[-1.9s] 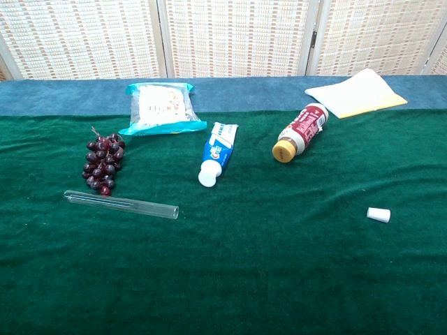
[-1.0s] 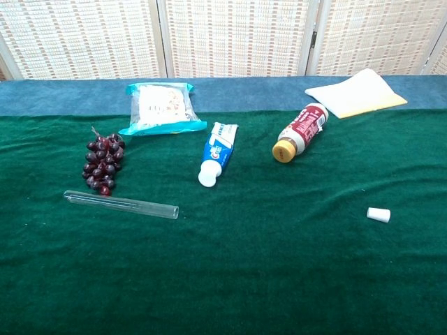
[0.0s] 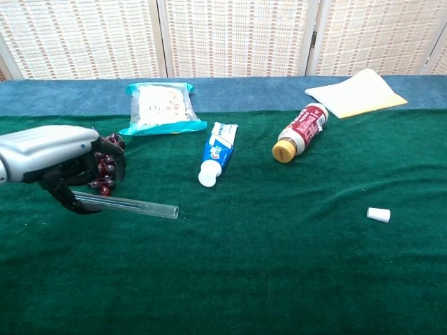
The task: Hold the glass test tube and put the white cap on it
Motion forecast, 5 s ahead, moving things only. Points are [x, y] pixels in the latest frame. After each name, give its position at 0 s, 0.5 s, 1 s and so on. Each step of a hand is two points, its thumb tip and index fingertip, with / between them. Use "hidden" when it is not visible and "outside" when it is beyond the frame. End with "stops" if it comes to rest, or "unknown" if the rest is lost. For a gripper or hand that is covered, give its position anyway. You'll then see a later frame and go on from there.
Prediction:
glass test tube: [121, 204] [121, 204] [122, 212] [123, 210] [121, 210] [123, 201] [125, 180] [112, 176] [108, 183] [105, 187] [104, 188]
left hand: [101, 209]/[121, 178] [108, 211]/[122, 190] [108, 218]/[119, 203] [112, 215]/[120, 203] [112, 215]/[119, 204] [113, 207]/[119, 196] [112, 187]/[119, 175] [100, 184]/[107, 171] [95, 191]/[103, 176] [92, 196]/[100, 180] [90, 197]/[99, 182]
right hand: outside outside outside outside outside outside outside outside outside [412, 202]/[404, 164] [396, 209]/[378, 153]

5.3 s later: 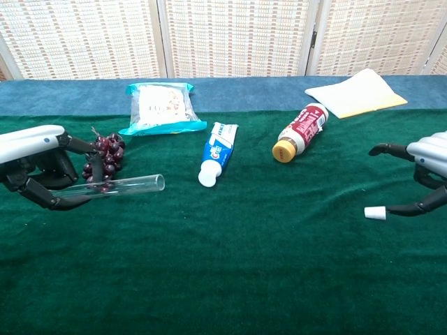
glass test tube: [103, 189] [101, 190] [100, 189] [98, 188] [95, 188] [94, 189] [93, 189] [91, 189] [90, 190] [90, 188] [97, 179]
white cap: [375, 213] [370, 209] [367, 208] [365, 207] [365, 207] [365, 207] [365, 207] [365, 207] [365, 207] [364, 205] [355, 187]
left hand: [89, 198]/[98, 183] [88, 200]/[96, 184] [88, 199]/[96, 183] [86, 198]/[94, 182] [83, 198]/[91, 183] [81, 198]/[90, 183] [80, 198]/[88, 184] [79, 199]/[87, 184] [78, 200]/[86, 185] [78, 199]/[86, 183] [83, 189]/[90, 173]
right hand: [387, 209]/[370, 154] [373, 200]/[358, 145] [367, 197]/[353, 142] [385, 199]/[375, 158] [389, 211]/[388, 182] [382, 217]/[378, 190] [381, 216]/[367, 192] [374, 213]/[364, 196] [371, 212]/[362, 198] [369, 210]/[362, 196] [360, 191]/[353, 177]

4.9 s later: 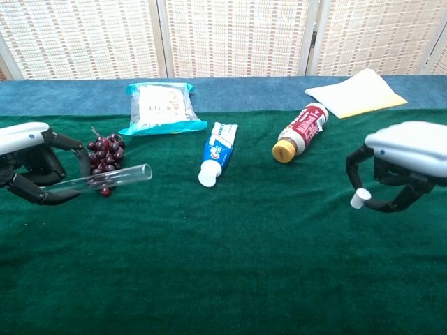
glass test tube: [92, 183] [121, 171] [147, 165] [159, 162] [162, 161] [163, 159] [156, 161] [150, 164] [145, 167] [135, 170] [128, 183]
white cap: [360, 198] [312, 133] [265, 104] [240, 108] [230, 110] [223, 110] [219, 123] [217, 137] [212, 142] [199, 151] [188, 181]
left hand: [79, 193]/[86, 177] [107, 182]/[114, 167] [133, 179]/[140, 164] [145, 178]/[152, 164] [148, 177]/[155, 163] [149, 175]/[156, 161] [147, 172]/[154, 159] [140, 174]/[147, 161] [141, 174]/[148, 162] [132, 176]/[139, 164] [124, 188]/[130, 176]
right hand: [365, 202]/[358, 188] [320, 136]/[313, 120] [273, 107]/[266, 90] [249, 110]/[241, 93] [238, 113]/[230, 96] [230, 113]/[223, 96] [227, 128]/[221, 111] [224, 144]/[219, 128] [218, 149]/[213, 133] [227, 140]/[194, 92] [309, 83]/[269, 31]

